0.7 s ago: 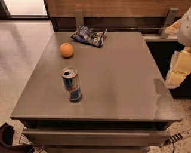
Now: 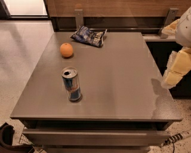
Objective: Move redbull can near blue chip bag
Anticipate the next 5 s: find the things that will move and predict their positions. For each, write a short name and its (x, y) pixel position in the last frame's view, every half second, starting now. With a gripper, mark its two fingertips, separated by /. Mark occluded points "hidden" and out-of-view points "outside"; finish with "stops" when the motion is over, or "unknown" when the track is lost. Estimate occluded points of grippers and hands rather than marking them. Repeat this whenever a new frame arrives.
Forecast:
robot gripper: (162, 31)/(163, 85) (147, 40)/(145, 91) (132, 48)/(128, 96) (121, 55)/(114, 101) (116, 58)/(109, 103) (113, 60)/(105, 104) (109, 60)/(98, 103) (96, 57)/(85, 101) (87, 57)/(76, 103) (80, 61)/(69, 104) (72, 69)/(64, 97)

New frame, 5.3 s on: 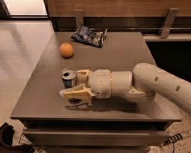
Red Bull can: (71, 85) (71, 85) (70, 86) (73, 80) (80, 62) (87, 46) (95, 37) (103, 30) (108, 25) (109, 28) (111, 32)
robot gripper: (66, 75)/(60, 93) (66, 75)/(60, 92) (65, 76)/(60, 91) (67, 71)/(63, 84) (75, 54)/(72, 64) (82, 39)/(79, 46) (91, 30)/(88, 36) (99, 25)/(96, 29) (104, 20)/(101, 24) (105, 23)/(102, 27) (107, 27)/(104, 30)

